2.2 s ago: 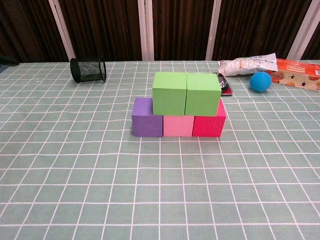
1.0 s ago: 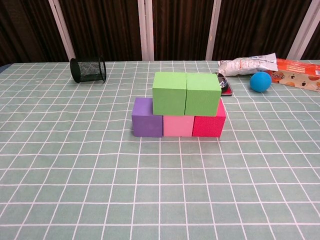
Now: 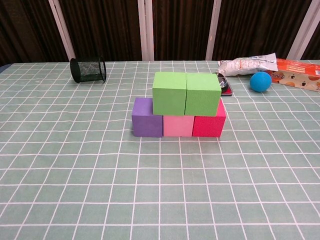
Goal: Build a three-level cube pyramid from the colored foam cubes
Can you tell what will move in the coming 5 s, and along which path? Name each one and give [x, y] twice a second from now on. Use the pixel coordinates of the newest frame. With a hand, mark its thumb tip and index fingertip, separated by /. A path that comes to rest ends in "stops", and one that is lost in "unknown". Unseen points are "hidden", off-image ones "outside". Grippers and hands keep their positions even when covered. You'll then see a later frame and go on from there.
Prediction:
light blue foam cube: hidden hidden [317, 135] [313, 131] [313, 135] [310, 137] [310, 137] [309, 132] [308, 97] [279, 57] [234, 40]
right robot hand: outside outside outside [319, 139]/[297, 94] [319, 140]/[301, 97] [319, 139]/[310, 95] [319, 141]/[306, 99] [318, 138]/[304, 96] [318, 103]/[301, 59] [287, 60]/[272, 18] [239, 41]/[228, 2]

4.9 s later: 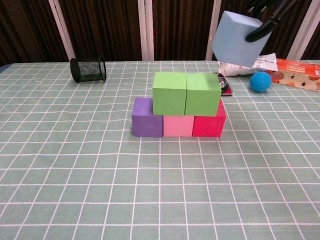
light blue foam cube: [241, 39] [206, 46] [202, 51] [203, 54] [203, 56] [196, 57] [195, 60] stops
right robot hand: [246, 40]/[235, 0] [210, 47]/[198, 8] [203, 55]/[190, 13] [204, 57]/[192, 17] [203, 59]/[193, 20] [196, 60]/[186, 21] [195, 63]/[185, 25] stops

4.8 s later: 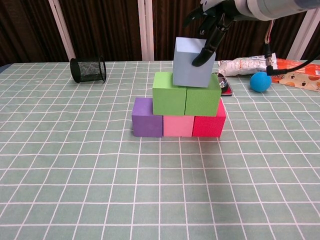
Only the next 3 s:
right robot hand: [193, 64]/[183, 26] [192, 65]/[182, 27] [192, 66]/[182, 28] [192, 69]/[182, 30] [193, 70]/[182, 32] [195, 75]/[182, 36] [246, 69]/[232, 25]

